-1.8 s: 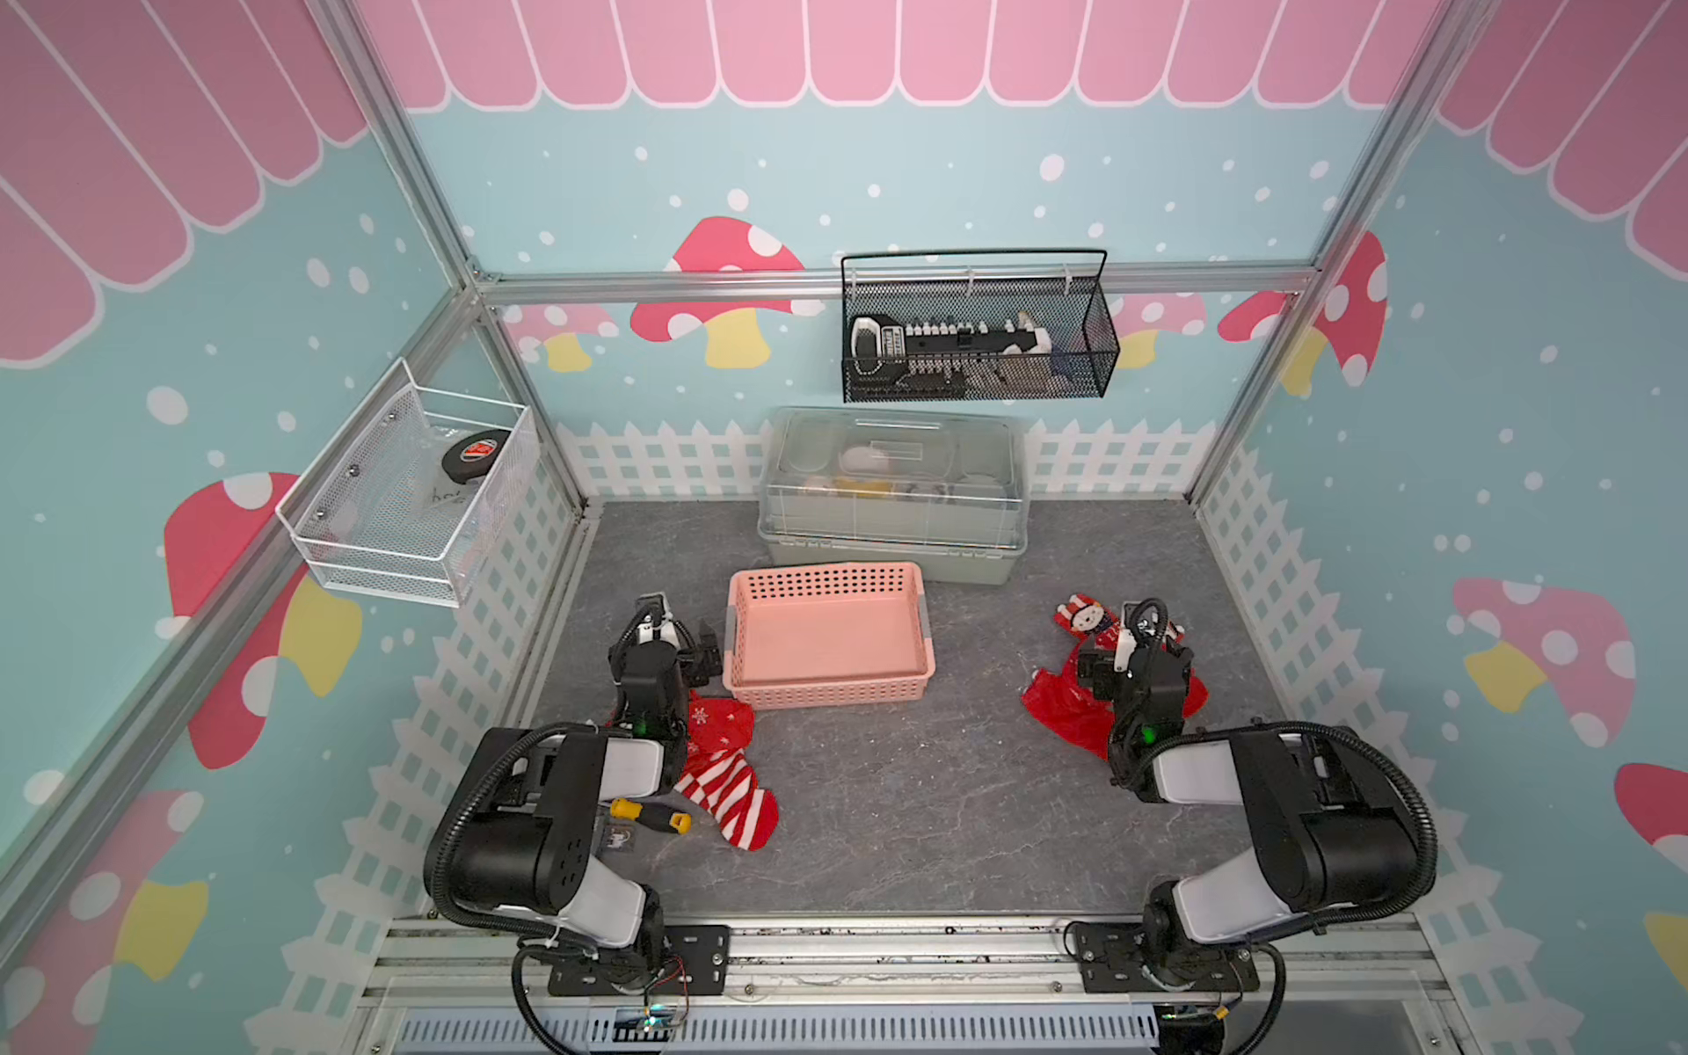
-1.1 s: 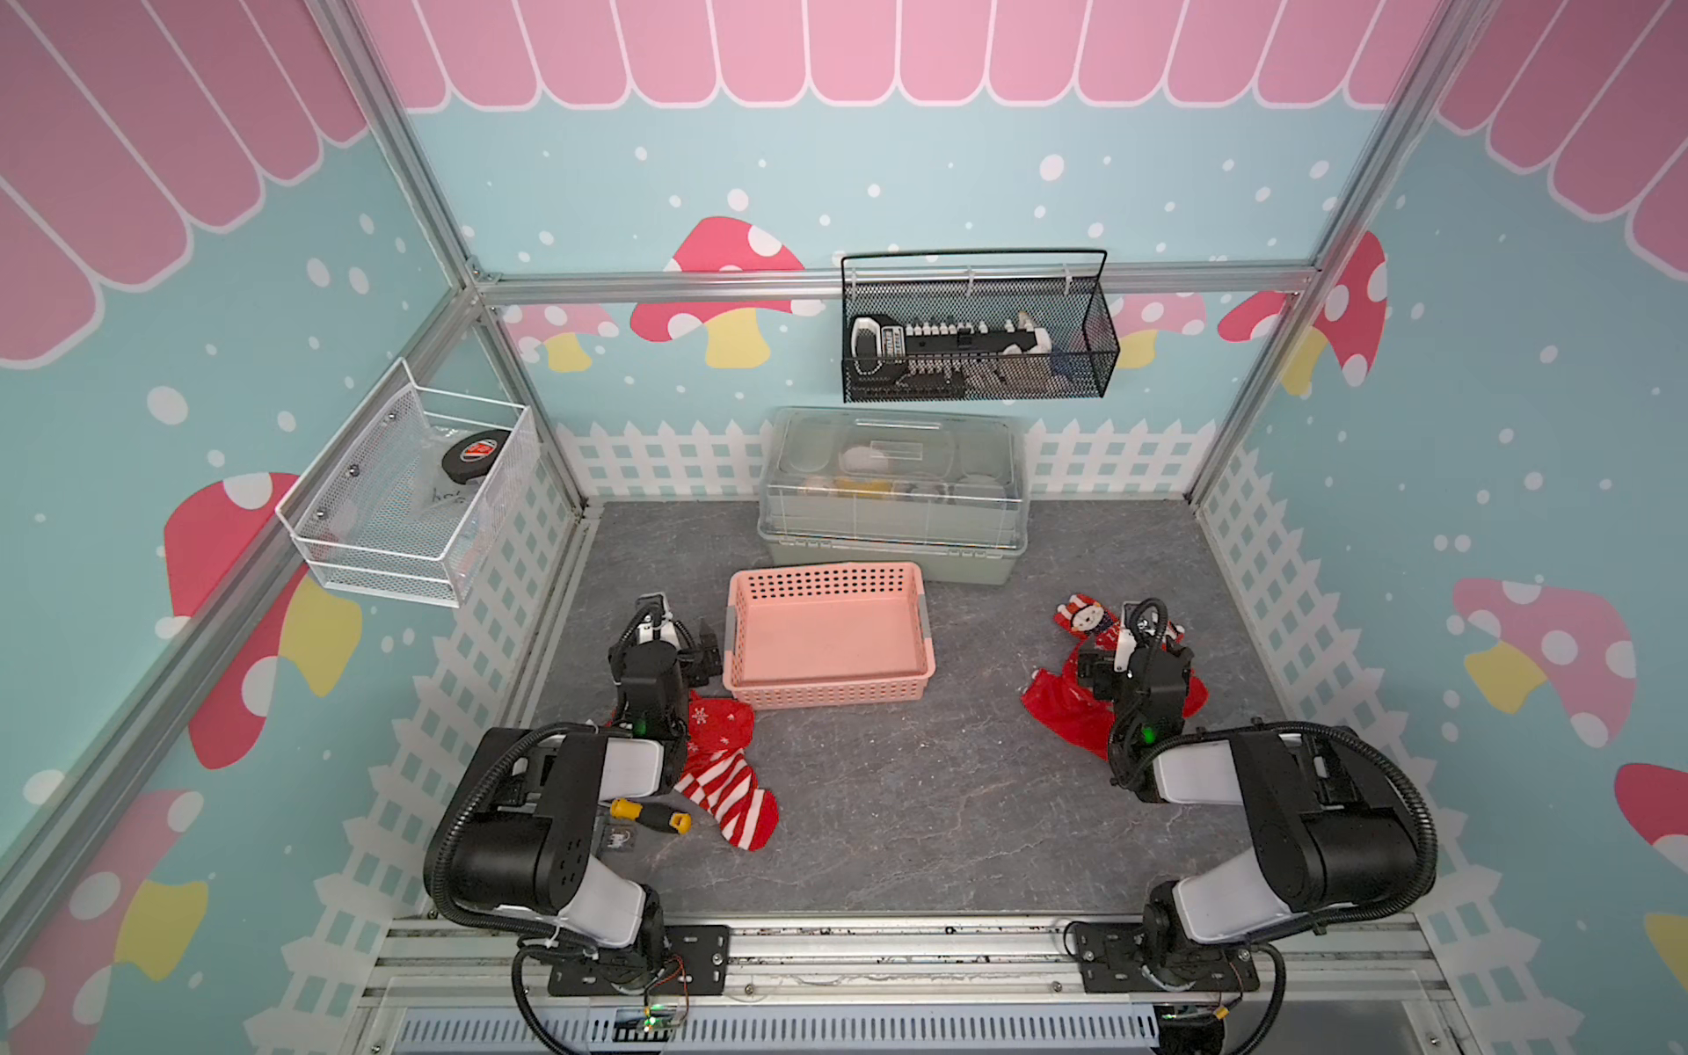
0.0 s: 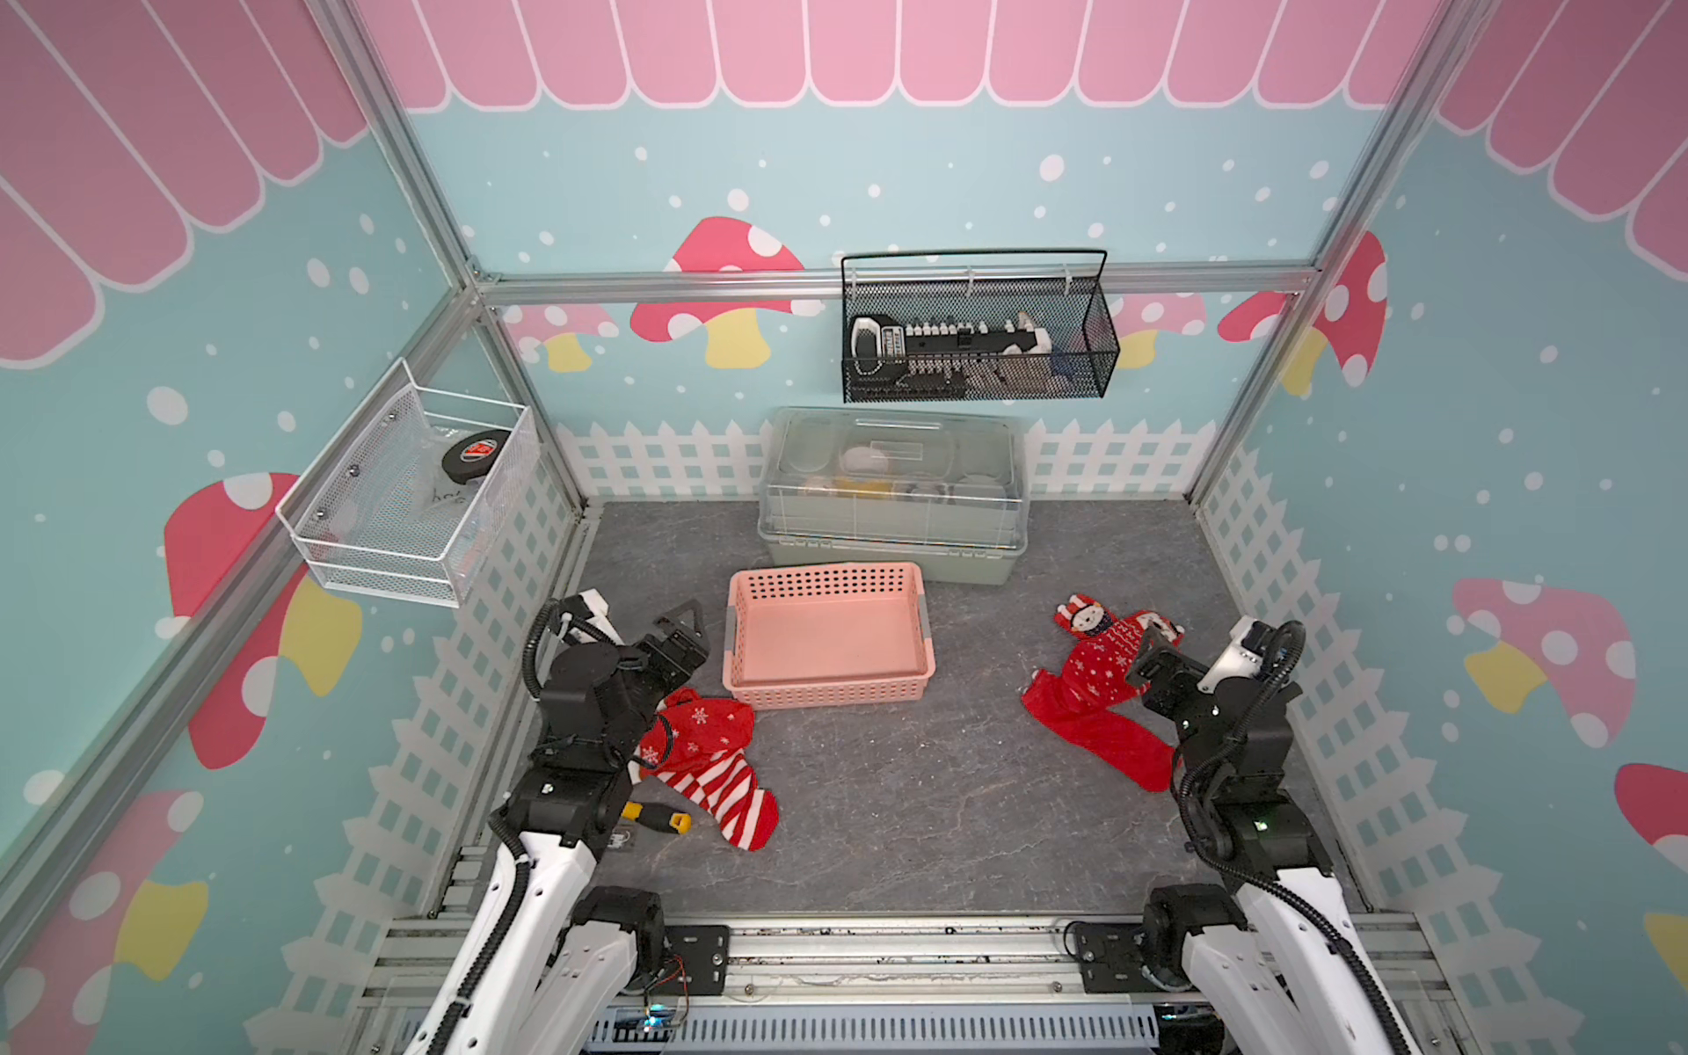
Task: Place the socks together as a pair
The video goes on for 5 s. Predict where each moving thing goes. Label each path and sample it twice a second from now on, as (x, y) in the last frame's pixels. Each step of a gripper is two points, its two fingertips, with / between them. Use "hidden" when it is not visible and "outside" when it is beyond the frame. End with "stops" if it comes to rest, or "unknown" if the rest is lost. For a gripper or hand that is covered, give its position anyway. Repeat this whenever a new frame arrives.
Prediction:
red and white striped Santa sock: (715, 783) (715, 783) (715, 783) (715, 783) (715, 783) (715, 783) (715, 783) (711, 776) (734, 754) (816, 721) (847, 737)
left gripper: (691, 604)/(707, 651) (707, 644)/(715, 690) (723, 680)/(723, 725) stops
right gripper: (1153, 628)/(1131, 675) (1046, 659)/(1040, 702) (943, 691)/(950, 731) (879, 737)/(885, 776) (815, 782)/(820, 821) (767, 817)/(771, 853) (763, 823)/(766, 846) (757, 807)/(759, 823) (764, 761)/(763, 774) (812, 698)/(810, 711) (870, 724)/(869, 738)

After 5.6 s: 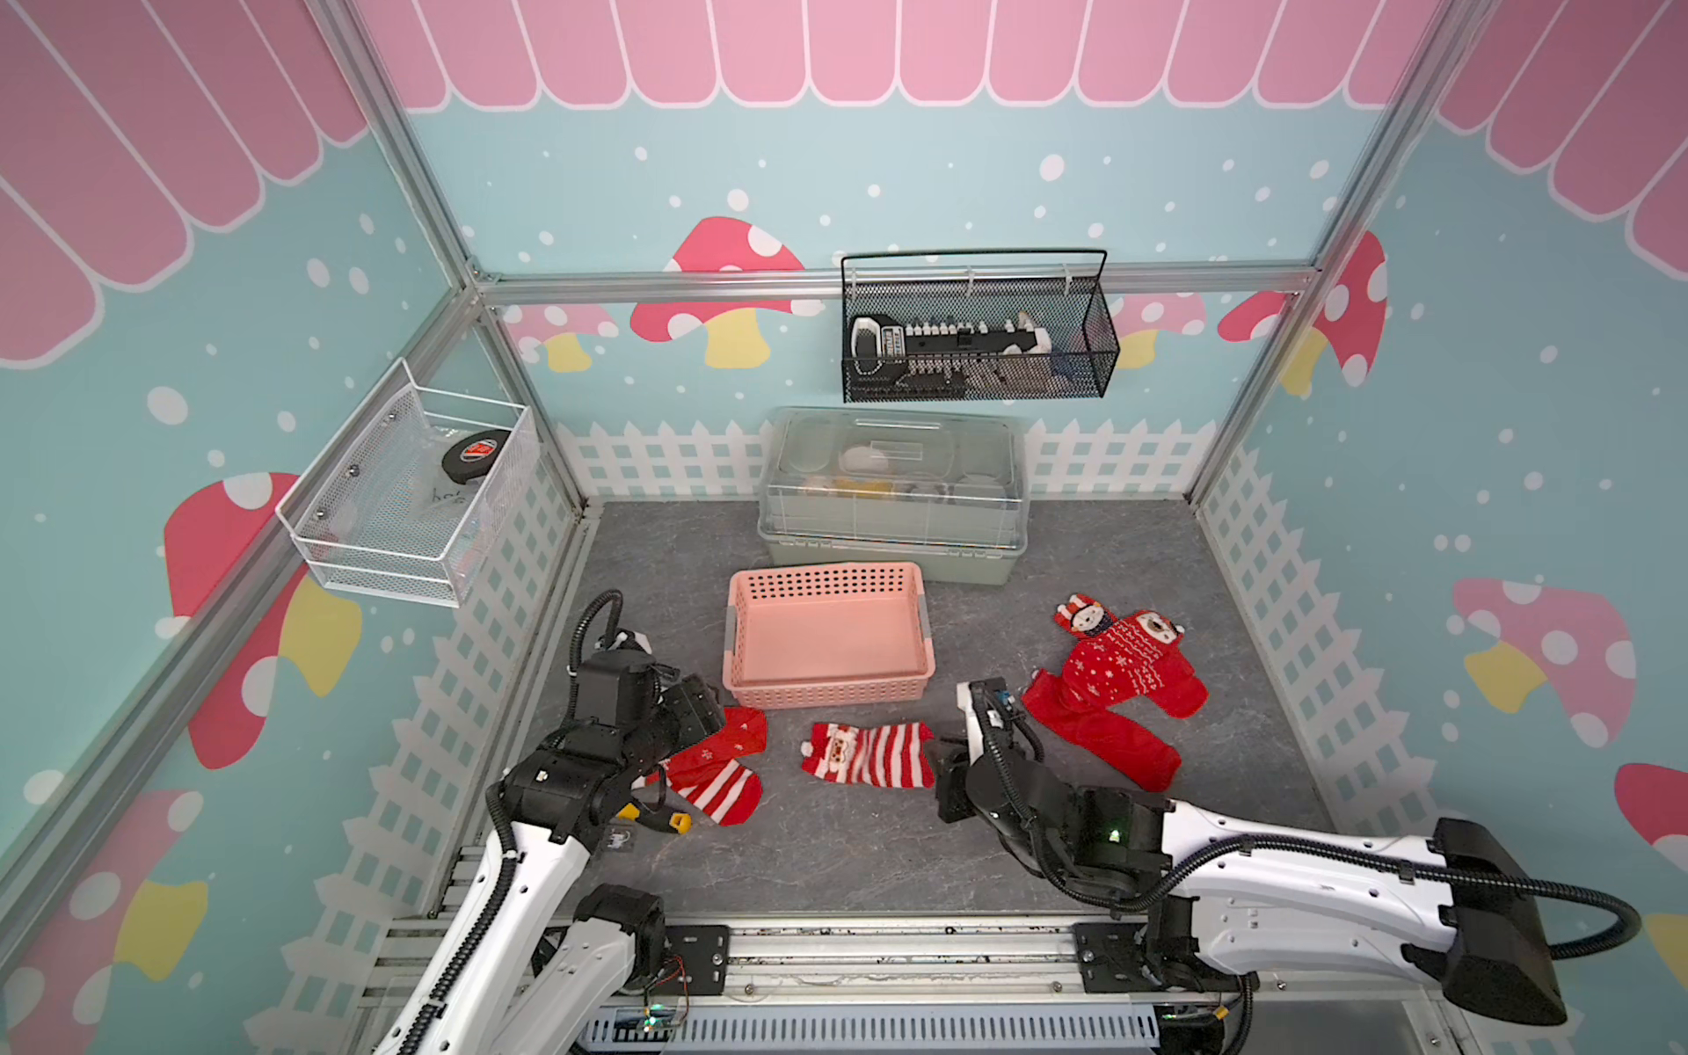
left gripper: (717, 683)/(720, 723) (780, 732)/(777, 766) (823, 749)/(815, 782) (839, 748)/(828, 781) (841, 749)/(831, 781) (826, 760)/(820, 789) (807, 783)/(799, 810) (839, 764)/(833, 785) (853, 762)/(848, 777) (845, 766)/(839, 786) (829, 767)/(821, 798)
right gripper: (936, 754)/(936, 768) (982, 749)/(985, 784) (981, 762)/(986, 801) (967, 779)/(971, 804) (965, 786)/(968, 802) (965, 786)/(968, 802) (968, 786)/(971, 802) (972, 782)/(974, 798) (975, 782)/(977, 798) (972, 773)/(978, 799) (966, 755)/(976, 799)

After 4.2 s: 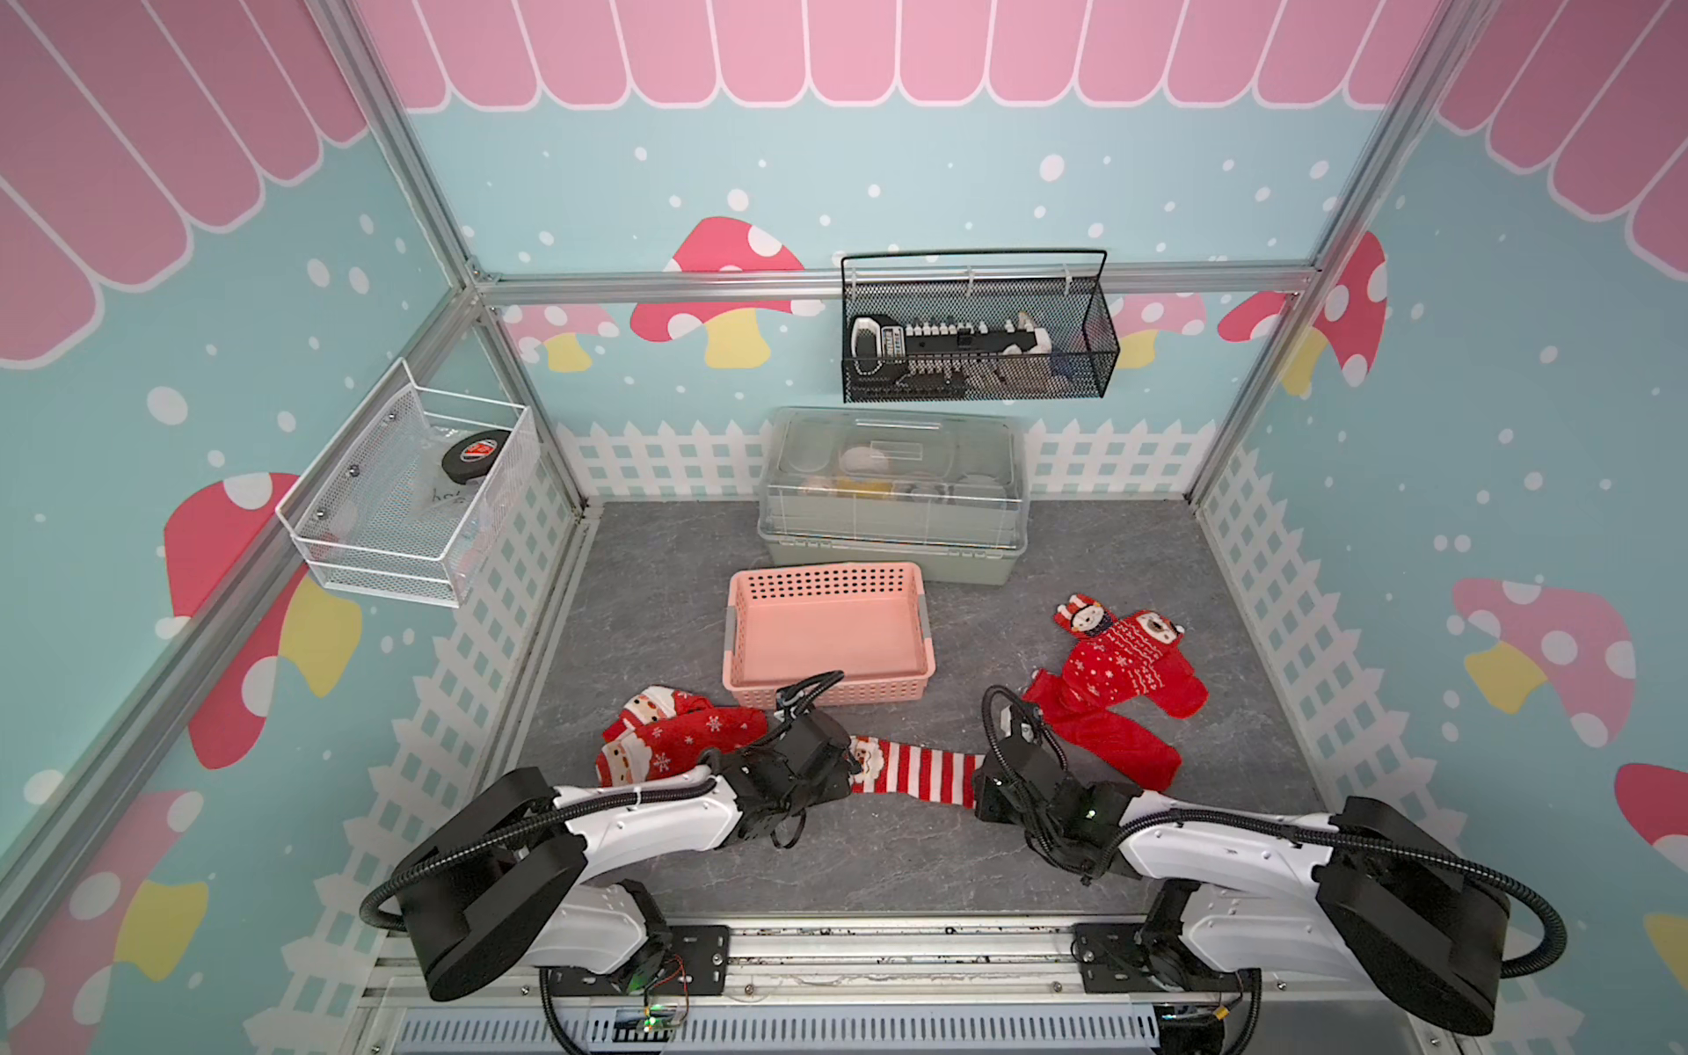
red and white striped Santa sock: (686, 754) (686, 754) (686, 754) (686, 754) (686, 754) (686, 754) (686, 754) (682, 749) (680, 725) (691, 691) (747, 686)
left gripper: (854, 765)/(849, 778) (839, 766)/(832, 791) (816, 768)/(808, 799) (778, 768)/(771, 799) (741, 768)/(733, 799) (730, 773)/(722, 802) (726, 773)/(718, 802) (711, 771)/(705, 801) (683, 759)/(684, 795) (665, 738)/(672, 786) (715, 729)/(707, 786)
right gripper: (976, 783)/(979, 799) (970, 766)/(977, 799) (939, 755)/(948, 799) (858, 759)/(864, 799) (778, 762)/(781, 799) (745, 774)/(752, 811) (736, 779)/(742, 808) (725, 766)/(727, 779) (704, 707)/(707, 720) (704, 649)/(707, 659) (758, 642)/(761, 652)

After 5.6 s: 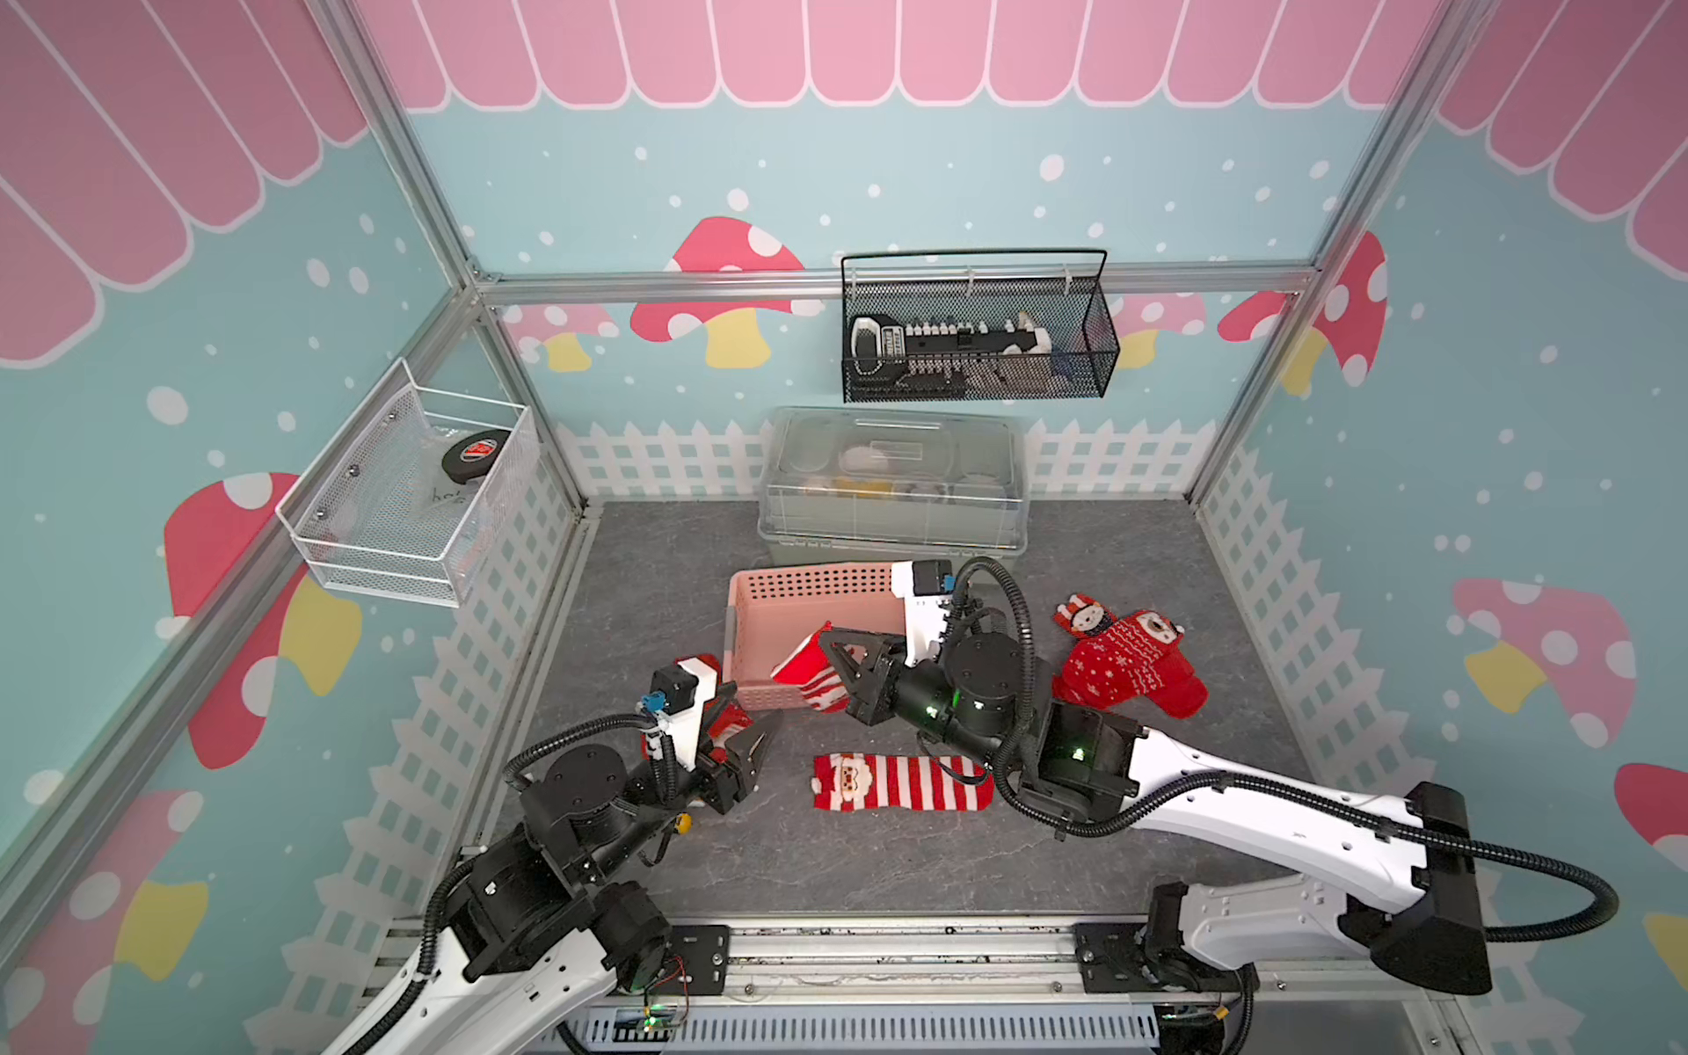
red and white striped Santa sock: (815, 680) (812, 699) (826, 694) (817, 711) (820, 718) (826, 730) (831, 742) (832, 746) (853, 727) (880, 713) (865, 734)
left gripper: (775, 717)/(749, 786) (768, 665)/(805, 704) (765, 665)/(797, 707) (781, 678)/(790, 703) (788, 689)/(790, 699) (789, 696)/(791, 704) (797, 705)/(799, 713) (800, 707)/(805, 715) (772, 694)/(802, 702) (749, 706)/(784, 728) (757, 735)/(766, 772)
right gripper: (823, 633)/(826, 644) (820, 646)/(823, 657) (828, 646)/(831, 657) (825, 655)/(845, 651) (887, 659)/(878, 695) (895, 674)/(880, 742) (852, 683)/(854, 745) (836, 696)/(840, 729) (857, 680)/(862, 690) (876, 662)/(880, 673) (883, 693)/(887, 704)

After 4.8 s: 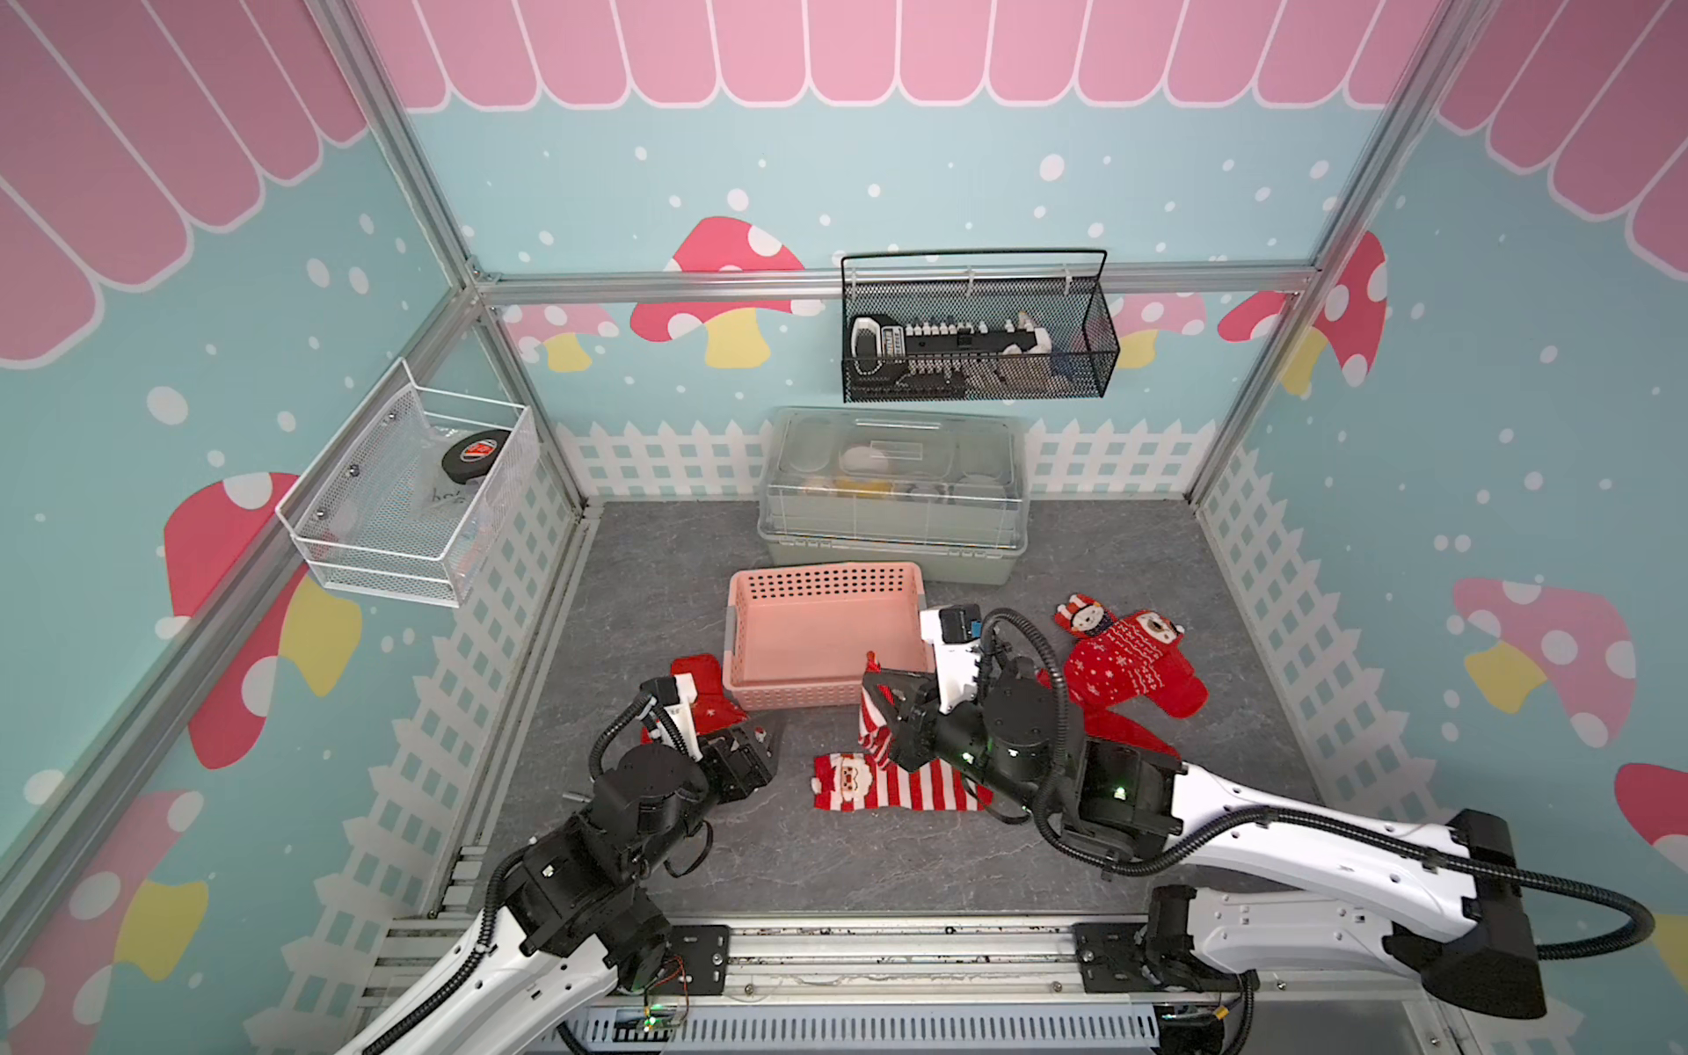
red and white striped Santa sock: (881, 723) (862, 748) (926, 778) (928, 778) (929, 781) (936, 783) (936, 783) (936, 786) (935, 784) stops
left gripper: (757, 733)/(768, 770) (762, 738)/(769, 775) (804, 750)/(801, 787) (852, 761)/(846, 797) (868, 768)/(863, 798) (870, 772)/(865, 789) (865, 775)/(863, 789) (863, 775)/(860, 789) (866, 772)/(864, 786) stops
right gripper: (868, 678)/(870, 688) (912, 714)/(917, 724) (1010, 758)/(1010, 771) (1013, 763)/(1013, 776) (1013, 766)/(1013, 779) (1015, 775)/(1013, 788) (1016, 775)/(1013, 789) (1018, 780)/(1015, 794) (1015, 777)/(1013, 790) (1004, 767)/(1006, 780) (1000, 765)/(1002, 778)

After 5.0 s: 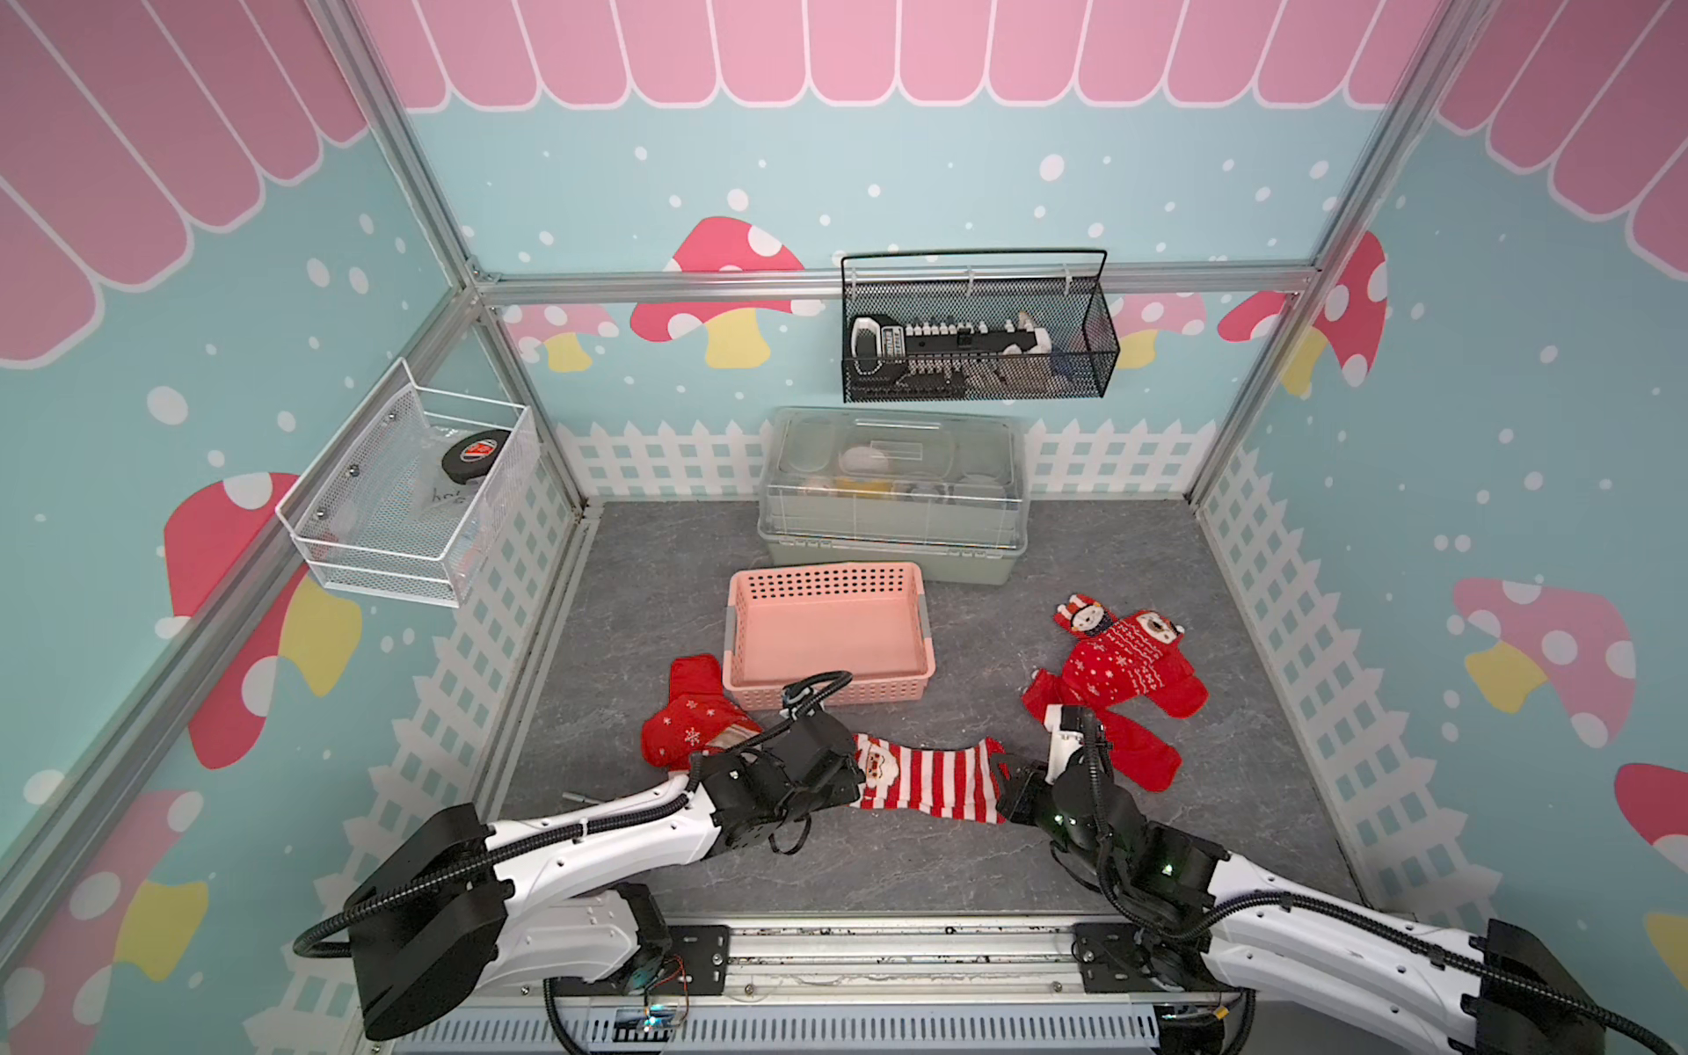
red and white striped Santa sock: (926, 786) (926, 786) (926, 786) (926, 786) (926, 786) (921, 785) (914, 784) (887, 737) (856, 679) (824, 621) (816, 625)
red and white striped Santa sock: (926, 775) (926, 783) (931, 789) (929, 789) (927, 787) (921, 783) (914, 779) (887, 732) (856, 675) (824, 618) (816, 622)
left gripper: (860, 762)/(860, 778) (860, 768)/(857, 789) (862, 768)/(854, 799) (857, 766)/(851, 799) (858, 771)/(854, 793) (855, 775)/(853, 787) (846, 773)/(845, 784) (821, 730)/(821, 740) (792, 676)/(792, 687) (763, 623)/(763, 633) (757, 624)/(764, 629)
right gripper: (1000, 765)/(1002, 778) (1002, 770)/(1002, 783) (1016, 783)/(1018, 823) (1004, 780)/(1007, 821) (989, 783)/(990, 809) (981, 781)/(981, 797) (981, 772)/(981, 788) (951, 727)/(952, 742) (913, 672)/(915, 686) (875, 618)/(878, 631) (863, 619)/(865, 632)

